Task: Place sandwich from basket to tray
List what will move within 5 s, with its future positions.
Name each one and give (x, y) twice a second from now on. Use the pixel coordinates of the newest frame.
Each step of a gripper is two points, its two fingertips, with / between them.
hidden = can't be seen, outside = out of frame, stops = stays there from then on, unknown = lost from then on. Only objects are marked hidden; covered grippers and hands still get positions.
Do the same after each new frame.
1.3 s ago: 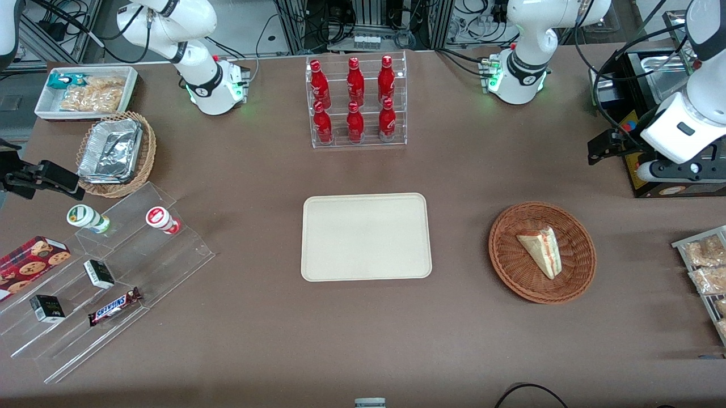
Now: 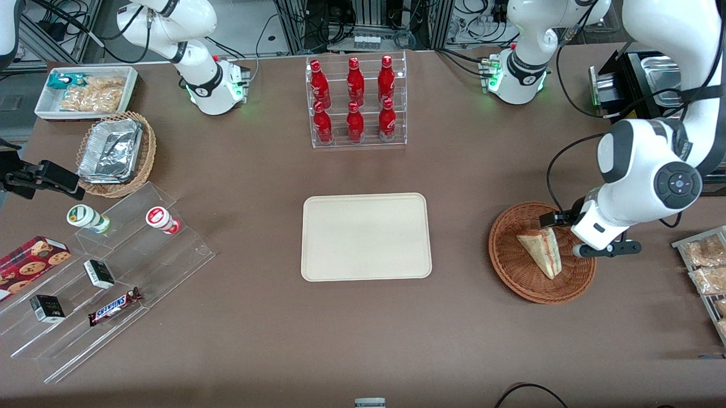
triangular sandwich: (541, 250) (541, 250) (541, 250) (532, 252) (487, 257) (443, 263) (388, 250) (364, 242) stops
right gripper: (580, 254)/(614, 252) (565, 254)/(596, 255) (551, 254)/(578, 258) (530, 256)/(553, 262) (483, 264)/(504, 267) (435, 272)/(455, 272) (380, 261)/(398, 261) (356, 255)/(373, 254) (355, 254)/(372, 253) (391, 256)/(414, 252) (439, 258)/(469, 250)

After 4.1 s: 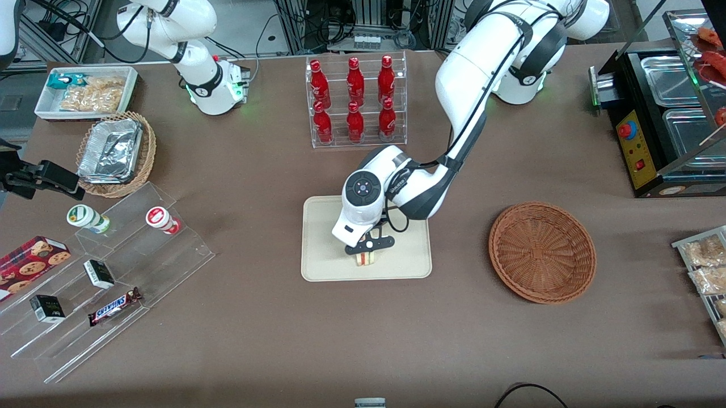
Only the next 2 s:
right gripper: (355, 254)/(372, 253) (402, 256)/(427, 251) (450, 259)/(482, 250) (518, 241)/(556, 235) (598, 213)/(641, 213)

